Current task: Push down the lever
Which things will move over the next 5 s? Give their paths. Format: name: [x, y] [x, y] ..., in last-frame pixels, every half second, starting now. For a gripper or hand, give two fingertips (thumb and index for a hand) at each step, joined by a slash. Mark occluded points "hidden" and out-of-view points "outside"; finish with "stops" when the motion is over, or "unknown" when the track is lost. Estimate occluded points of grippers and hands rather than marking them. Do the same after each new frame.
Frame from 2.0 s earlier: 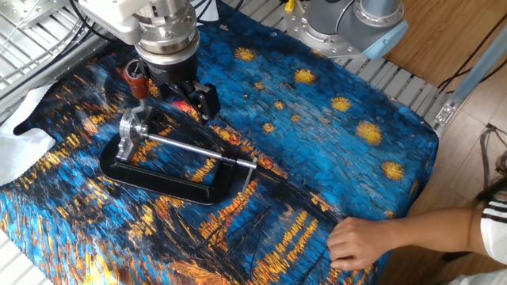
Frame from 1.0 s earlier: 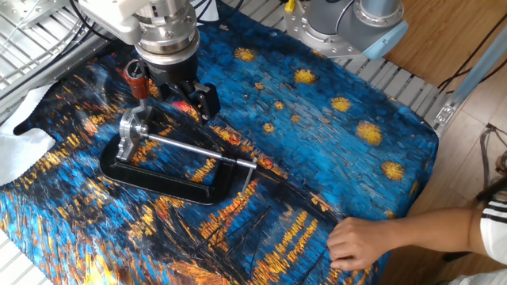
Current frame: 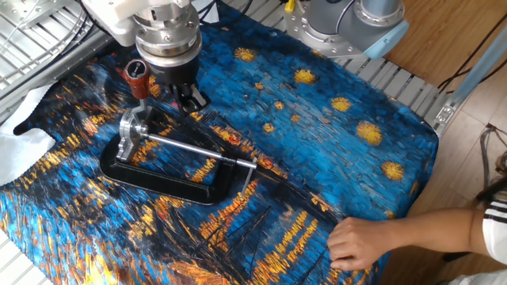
red-handled lever: [138, 89] [138, 89] [138, 89] [138, 89] [139, 89] [148, 97] stops
black stand with metal shaft: [170, 159] [170, 159] [170, 159] [170, 159] [170, 161] [173, 172] stops
human hand: [331, 265]/[333, 257] [331, 265]/[333, 257] [331, 264]/[327, 256] [258, 188]/[245, 170] [255, 187]/[242, 177] [257, 206]/[242, 200] stops
gripper: [187, 108]/[187, 107] [190, 99]/[190, 99] [189, 72]/[189, 72] [184, 53]/[183, 53] [191, 54]/[191, 54] [201, 67]/[201, 67] [208, 74]/[208, 74] [201, 74]/[201, 74] [202, 80]/[201, 80] [187, 71]/[186, 71] [169, 65]/[169, 65]

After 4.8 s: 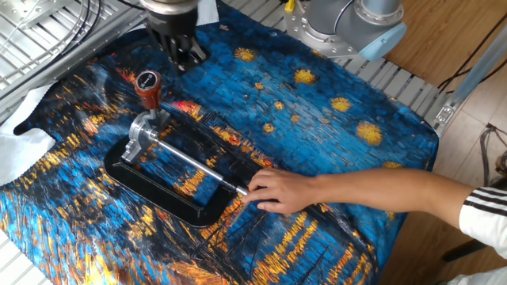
red-handled lever: [148, 97] [148, 97] [148, 97] [145, 101] [139, 107] [132, 117] [126, 127] [121, 137] [116, 147] [114, 155] [113, 162]
gripper: [178, 67]/[178, 67] [166, 67]/[165, 67] [159, 73]/[159, 73] [153, 79]/[153, 79] [146, 85]/[146, 85] [138, 97]/[138, 97] [129, 109]/[129, 108] [124, 119]/[124, 119] [120, 130]/[120, 130] [117, 141]/[117, 141] [115, 148]/[114, 148]

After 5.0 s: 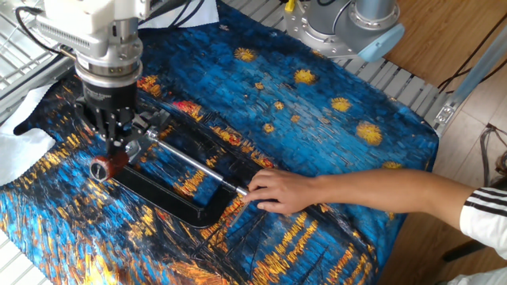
red-handled lever: [113, 162] [113, 167] [113, 171] [113, 172] [113, 172] [113, 173] [113, 177] [113, 183] [115, 191] [119, 198] [120, 200]
gripper: [115, 149]/[114, 149] [114, 155]/[113, 155] [115, 158]/[115, 158] [121, 154]/[120, 154] [135, 147]/[134, 147] [134, 147]/[134, 147] [127, 164]/[127, 164] [122, 173]/[121, 173] [119, 184]/[119, 184] [118, 192]/[118, 192] [118, 194]/[118, 193]

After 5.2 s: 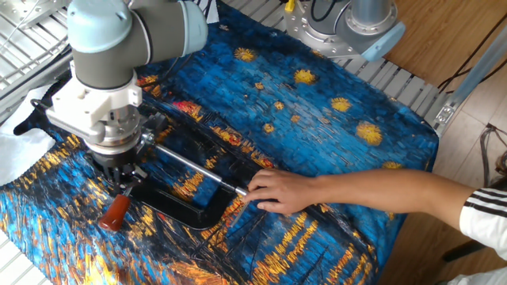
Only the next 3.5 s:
gripper: [118, 192]/[118, 192] [123, 171]/[123, 171] [142, 147]/[142, 147] [160, 152]/[159, 152] [160, 165]/[160, 165] [175, 134]/[175, 133] [188, 127]/[188, 126] [193, 130]/[193, 129]

